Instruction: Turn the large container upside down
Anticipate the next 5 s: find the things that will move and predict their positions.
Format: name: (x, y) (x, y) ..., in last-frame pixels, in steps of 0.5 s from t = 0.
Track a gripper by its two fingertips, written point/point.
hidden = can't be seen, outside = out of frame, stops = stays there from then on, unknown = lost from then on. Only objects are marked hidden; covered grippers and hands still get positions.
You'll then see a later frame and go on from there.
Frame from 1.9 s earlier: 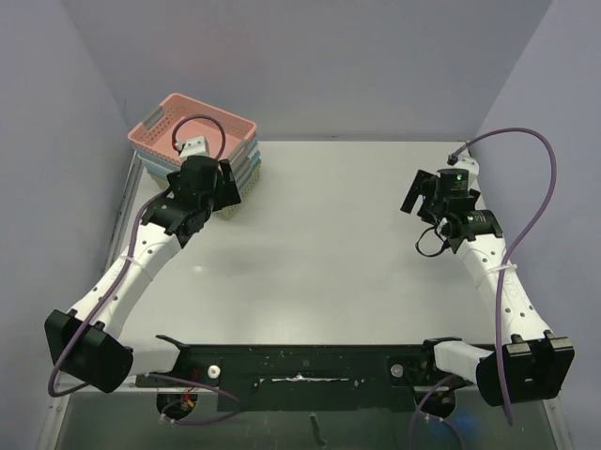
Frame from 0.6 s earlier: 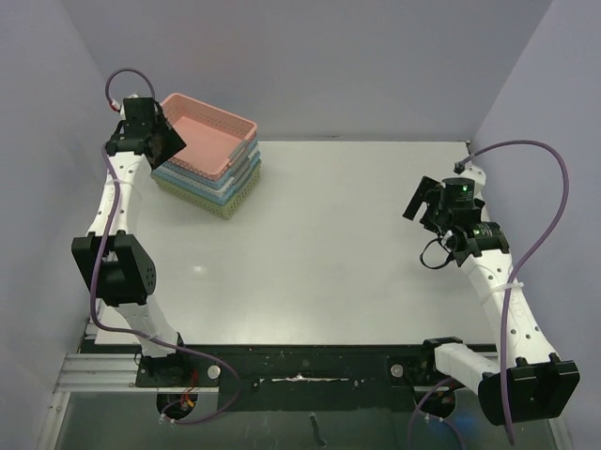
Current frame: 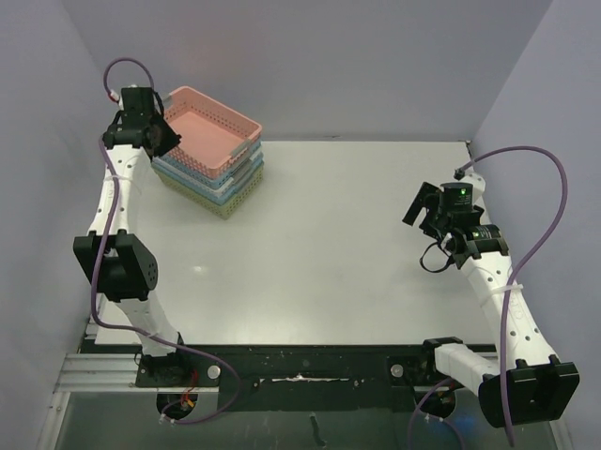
pink perforated basket: (198, 138) (193, 143) (191, 145) (191, 145) (189, 146) (190, 129) (304, 148) (358, 219) (361, 240) (361, 242) (356, 240)
robot's left gripper: (174, 144)/(175, 143) (190, 81)/(190, 81) (183, 106)/(209, 97) (147, 149)/(170, 134) (161, 144)/(164, 142) (152, 127)/(152, 127) (264, 126)/(264, 126) (335, 205)/(335, 205) (320, 213)/(342, 212) (236, 169)/(261, 162) (237, 190)/(262, 183)
robot's right gripper: (411, 215)/(442, 229) (415, 213)/(446, 229) (429, 201)/(462, 219) (427, 203)/(460, 221) (425, 208)/(458, 225) (425, 208)/(458, 226) (434, 195)/(467, 214) (438, 176)/(470, 197) (398, 205)/(427, 224) (327, 227)/(355, 236) (324, 222)/(327, 223)

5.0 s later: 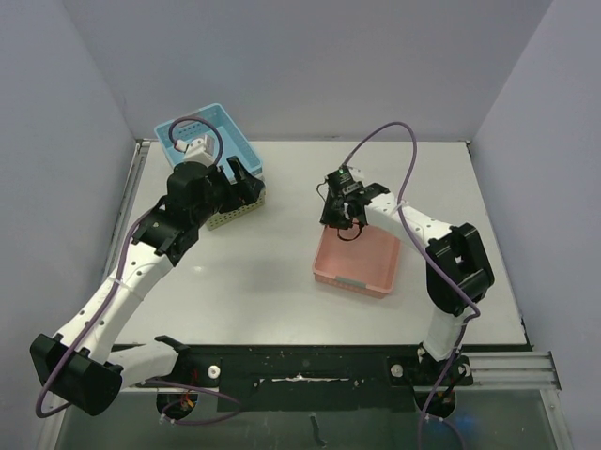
pink perforated basket: (361, 242) (306, 219) (300, 222) (321, 239) (332, 238) (354, 220) (376, 203) stops
blue perforated basket: (208, 156) (208, 156) (208, 156) (208, 156) (208, 156) (208, 156) (208, 156) (208, 156) (208, 156) (208, 156) (212, 141)
white perforated basket: (212, 166) (212, 166) (212, 166) (212, 166) (212, 166) (212, 166) (212, 166) (212, 166) (212, 166) (212, 166) (214, 153)
blue perforated basket: (214, 174) (214, 174) (214, 174) (214, 174) (214, 174) (214, 174) (214, 174) (214, 174) (214, 174) (214, 174) (216, 162)
green perforated basket: (216, 184) (216, 184) (216, 184) (216, 184) (216, 184) (216, 184) (216, 184) (216, 184) (216, 184) (216, 184) (218, 171)
robot's left gripper: (237, 190)/(262, 183) (239, 187)/(264, 181) (246, 172)/(269, 167) (256, 200)/(279, 198) (268, 275)/(288, 275) (328, 241)/(345, 241) (322, 187)/(341, 189) (234, 144)/(260, 142) (233, 152)/(256, 149) (244, 153)/(256, 151) (248, 152)/(248, 152)
robot's right gripper: (324, 222)/(328, 223) (294, 197)/(294, 197) (332, 224)/(332, 225) (362, 215)/(375, 225) (352, 209)/(376, 215) (373, 207)/(400, 215) (396, 199)/(425, 208) (378, 200)/(405, 207) (383, 198)/(410, 207) (384, 203)/(411, 212) (342, 226)/(369, 227)

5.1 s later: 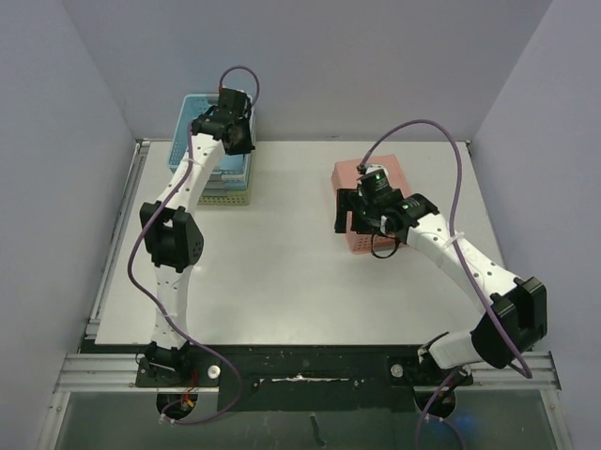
pink perforated basket: (376, 203) (374, 203) (401, 194) stops
blue perforated basket: (212, 139) (218, 139) (216, 84) (282, 145) (345, 204) (329, 222) (306, 223) (293, 222) (291, 220) (297, 230) (305, 232)
robot's left gripper: (247, 151)/(247, 151) (234, 136)/(234, 136) (239, 99)/(239, 99) (303, 165)/(303, 165) (332, 203)/(332, 203) (314, 217)/(314, 217) (284, 224)/(285, 220) (260, 227)/(264, 220) (257, 225)/(263, 217) (242, 254)/(256, 243) (272, 219)/(290, 218)
robot's right gripper: (338, 226)/(365, 227) (320, 219)/(346, 218) (365, 190)/(392, 194) (413, 171)/(446, 182) (433, 195)/(466, 208) (431, 188)/(465, 201) (427, 193)/(459, 207) (423, 195)/(454, 209) (421, 196)/(452, 210) stops

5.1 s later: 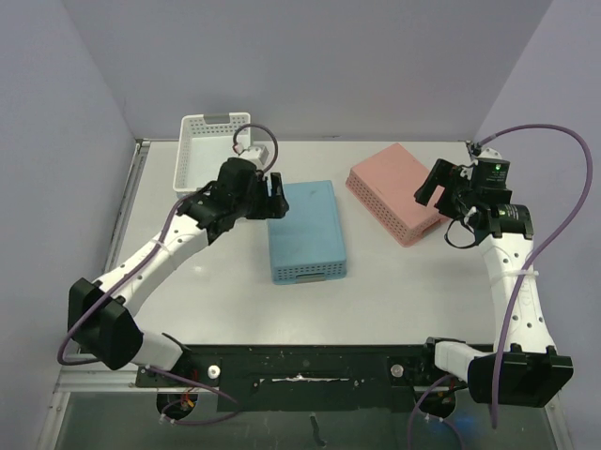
pink perforated basket: (402, 194) (402, 194) (402, 194) (402, 194) (402, 194) (402, 194) (402, 194) (402, 194) (403, 194) (409, 188) (416, 182)
blue perforated basket: (306, 232) (306, 232) (306, 232) (306, 232) (306, 232) (306, 232) (306, 232) (307, 232) (312, 230) (348, 215) (354, 210)
white perforated basket: (213, 157) (213, 157) (213, 149) (211, 128) (209, 111) (190, 109) (152, 105) (161, 119) (160, 137) (185, 144) (244, 177)
robot's left gripper: (265, 207)/(286, 207) (225, 158)/(249, 155) (245, 169)/(254, 168) (240, 155)/(241, 155) (229, 119)/(229, 119) (208, 123)/(209, 123) (174, 123)/(174, 123) (187, 135)/(187, 135) (178, 144)/(178, 144) (201, 149)/(202, 149) (251, 186)/(252, 186)
robot's right gripper: (417, 194)/(448, 207) (308, 226)/(338, 219) (322, 217)/(355, 213) (323, 219)/(356, 215) (322, 224)/(354, 220) (247, 245)/(275, 228) (247, 251)/(273, 236) (279, 240)/(308, 231) (233, 251)/(260, 237) (296, 225)/(325, 220) (324, 201)/(357, 198)

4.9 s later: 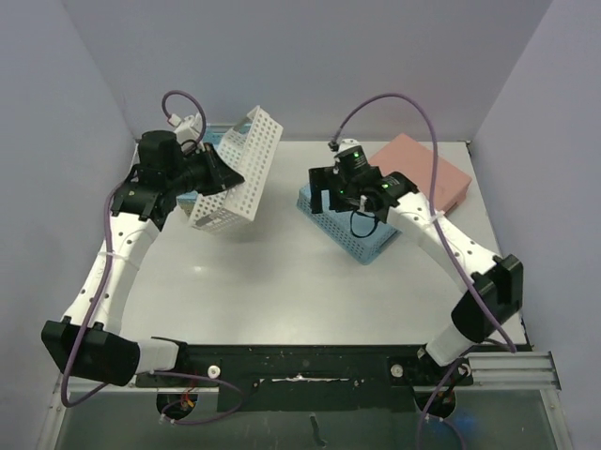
white perforated basket: (237, 171) (287, 210) (300, 217) (298, 223) (282, 217) (273, 213) (263, 214) (258, 220) (257, 220) (271, 239) (267, 251)
robot's left gripper: (243, 178)/(243, 178) (277, 212)/(277, 212) (288, 218)/(288, 218) (286, 234)/(286, 234) (261, 231)/(262, 227) (246, 236)/(252, 224) (211, 239)/(227, 226) (188, 205)/(208, 194) (218, 152)/(236, 143) (264, 175)/(283, 171) (261, 183)/(281, 181)
robot's right gripper: (313, 204)/(345, 201) (372, 201)/(406, 208) (371, 201)/(404, 208) (373, 200)/(406, 208) (375, 199)/(408, 207) (375, 199)/(408, 207) (375, 199)/(408, 208) (374, 199)/(407, 207) (378, 198)/(410, 206) (383, 197)/(416, 207) (381, 202)/(414, 211)

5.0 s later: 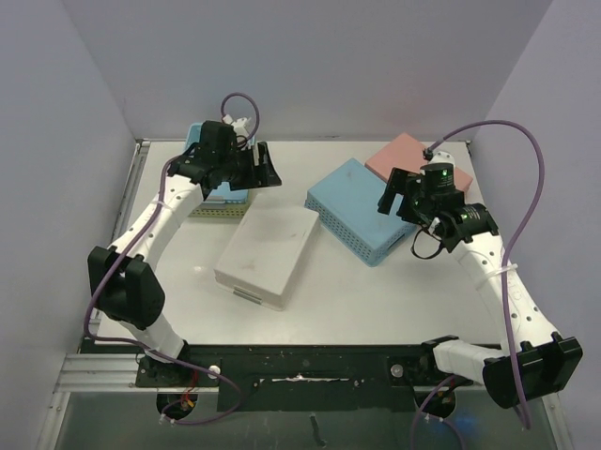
pink perforated basket: (418, 181) (418, 181) (418, 181) (422, 179) (431, 174) stops
blue perforated basket: (362, 212) (362, 212) (362, 212) (366, 209) (374, 202) stops
white perforated basket: (267, 251) (267, 251) (267, 251) (291, 254) (333, 257) stops
robot's left gripper: (260, 184)/(279, 182) (259, 240)/(278, 239) (244, 241)/(263, 238) (245, 258)/(263, 254) (303, 248)/(319, 252) (249, 180)/(269, 180) (242, 172)/(261, 170) (245, 176)/(264, 175) (245, 180)/(263, 179) (250, 183)/(256, 183) (246, 175)/(246, 175)
robot's right gripper: (381, 202)/(414, 211) (378, 203)/(410, 212) (366, 203)/(397, 211) (368, 202)/(400, 210) (370, 202)/(402, 211) (374, 205)/(407, 214) stops

